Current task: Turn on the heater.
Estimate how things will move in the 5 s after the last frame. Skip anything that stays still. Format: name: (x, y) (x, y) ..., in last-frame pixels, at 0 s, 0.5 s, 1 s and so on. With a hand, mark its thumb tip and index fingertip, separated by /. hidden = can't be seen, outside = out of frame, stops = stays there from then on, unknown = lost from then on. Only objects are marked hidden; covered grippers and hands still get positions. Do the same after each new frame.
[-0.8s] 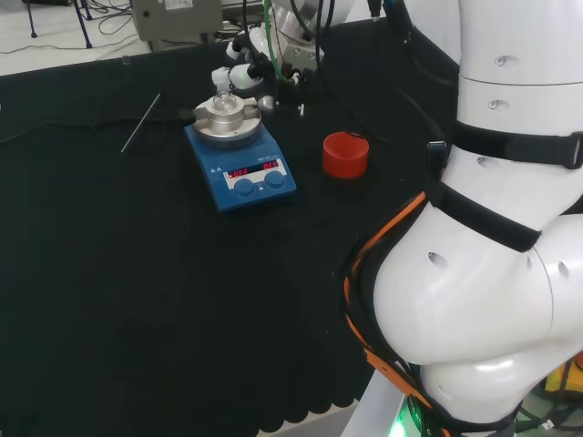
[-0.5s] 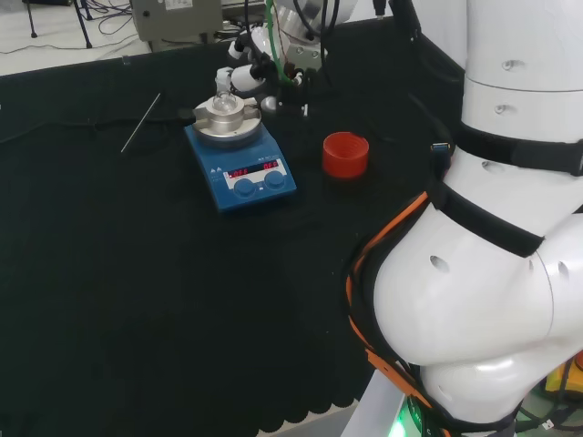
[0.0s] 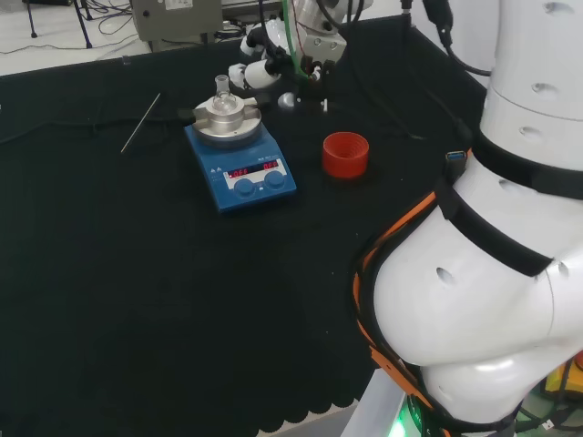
white and black robot hand: (238, 80)/(247, 49) (258, 101)/(261, 60) (271, 133)/(265, 95) (273, 150)/(260, 114) (273, 162)/(252, 133) (272, 173)/(245, 153) (272, 182)/(243, 166) (272, 187)/(243, 174) (271, 191)/(242, 179) stops

